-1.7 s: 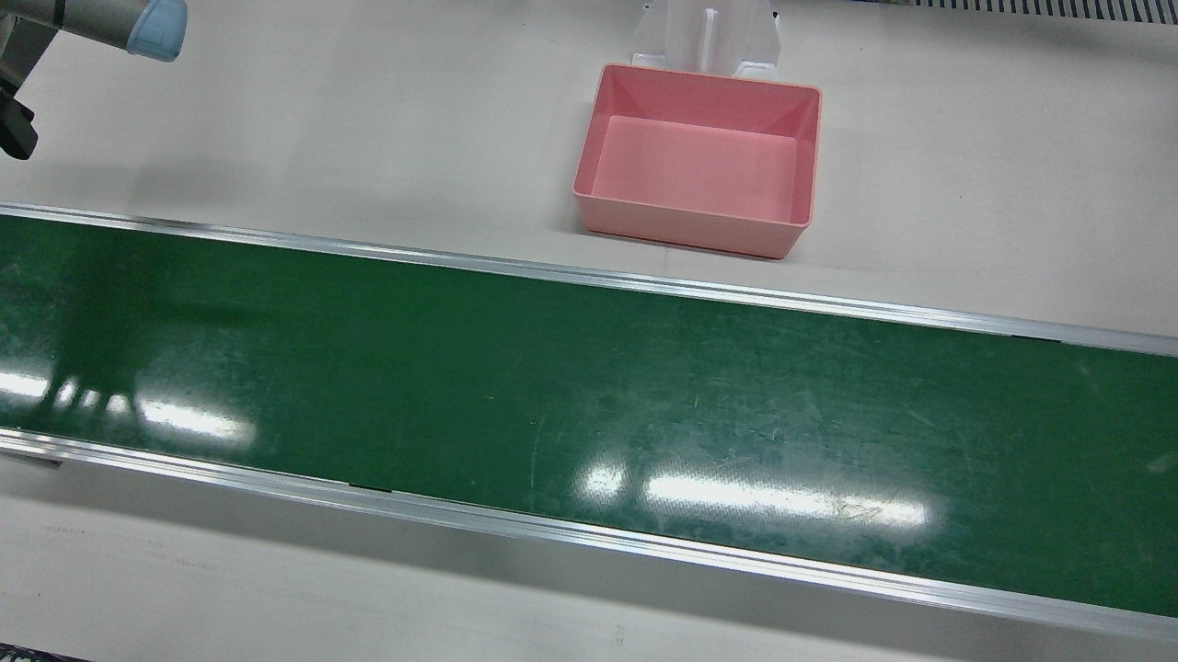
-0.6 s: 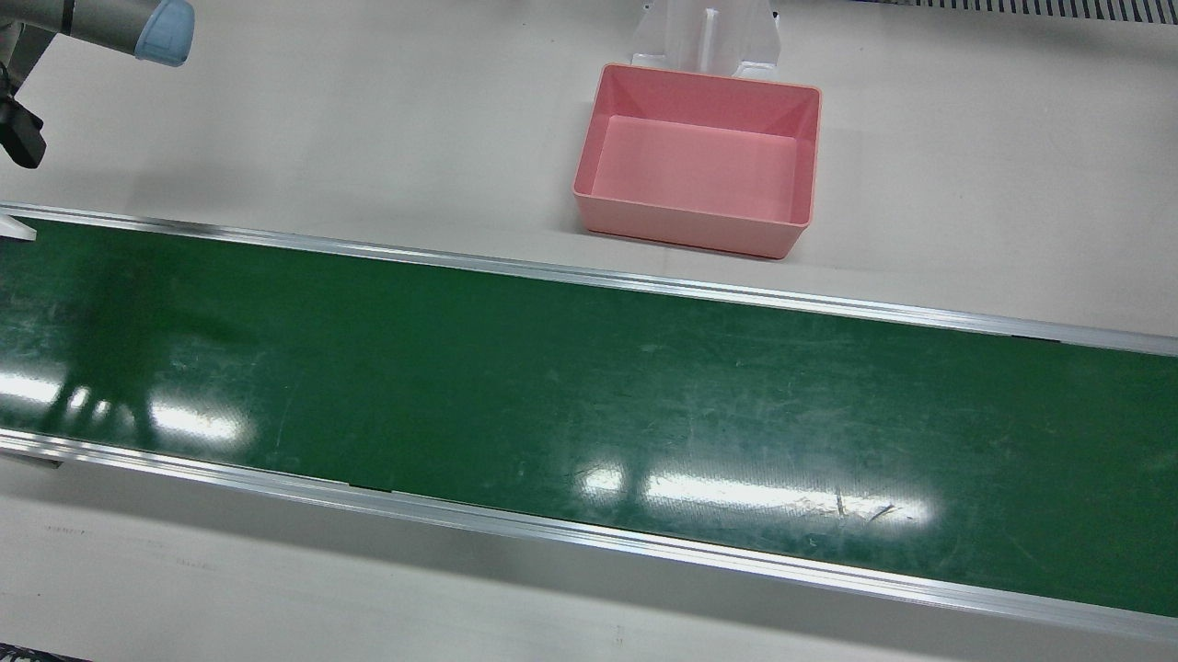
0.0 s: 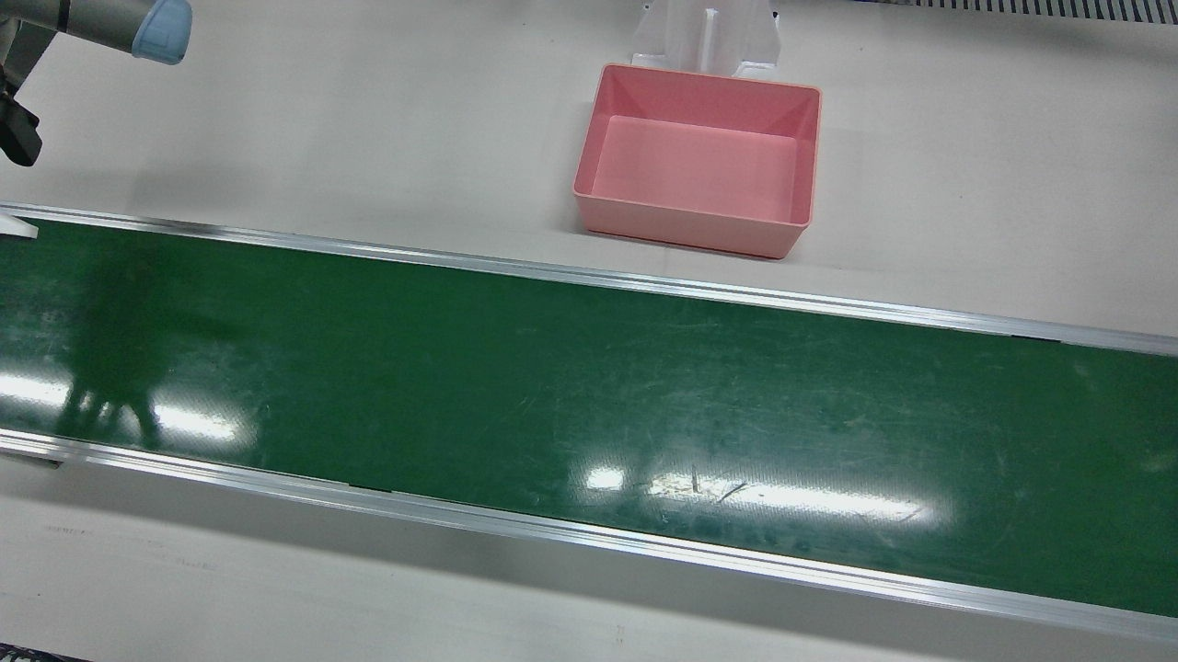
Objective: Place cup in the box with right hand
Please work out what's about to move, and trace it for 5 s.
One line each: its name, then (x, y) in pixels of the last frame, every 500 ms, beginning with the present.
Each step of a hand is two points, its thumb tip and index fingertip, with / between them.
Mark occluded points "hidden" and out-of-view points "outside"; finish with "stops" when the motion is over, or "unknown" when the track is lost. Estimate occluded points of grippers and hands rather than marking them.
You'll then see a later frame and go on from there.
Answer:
blue plastic cup: hidden hidden (1049, 454) (945, 439) (836, 423) (672, 399) (529, 379) (414, 365) (319, 349) (224, 334) (157, 321)
white five-fingered robot hand: (37, 234)/(0, 336) (37, 243)/(0, 346) (44, 252)/(1, 356) (63, 260)/(2, 367) (83, 269)/(6, 377) (108, 271)/(29, 383) (131, 273)/(52, 390) (152, 276)/(75, 397) (182, 276)/(117, 396) (213, 276)/(159, 396) (231, 278)/(190, 390)

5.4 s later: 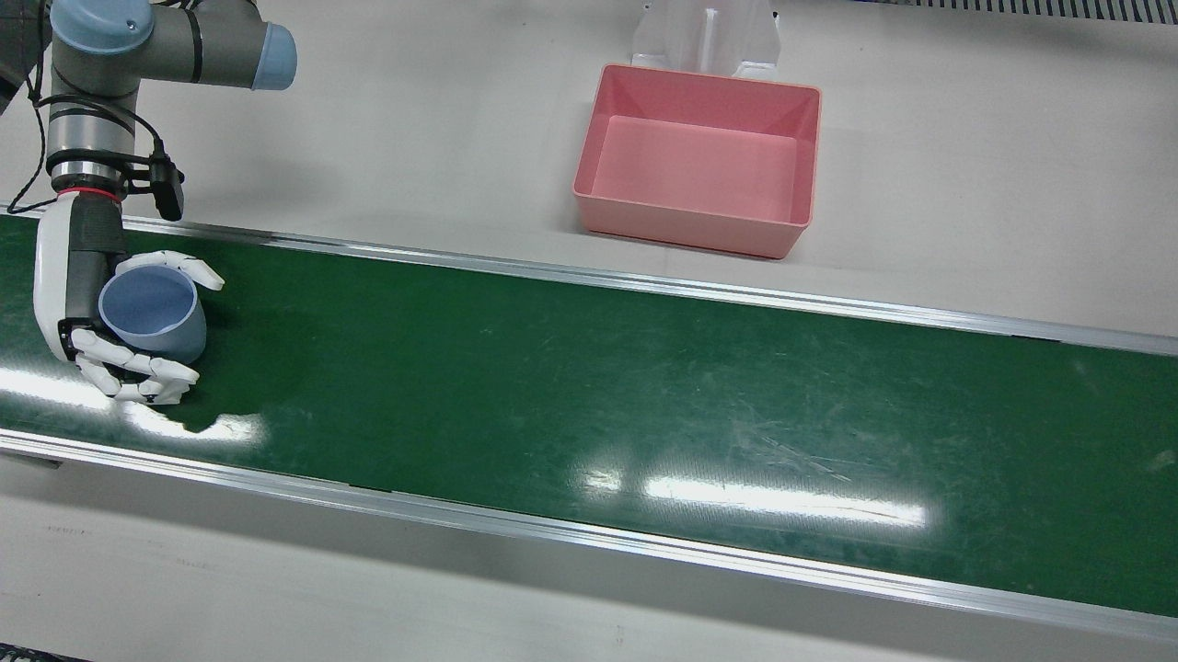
blue plastic cup: (155, 314) (76, 262) (290, 154) (448, 87) (540, 69) (633, 50) (673, 68) (651, 127) (634, 177) stops
white five-fingered robot hand: (223, 285)/(197, 377) (154, 227)/(121, 334) (352, 101)/(347, 214) (495, 30)/(516, 136) (574, 24)/(617, 110) (653, 18)/(719, 83) (694, 14)/(773, 68) (689, 12)/(773, 68) (661, 17)/(739, 79) (505, 56)/(515, 148) outside

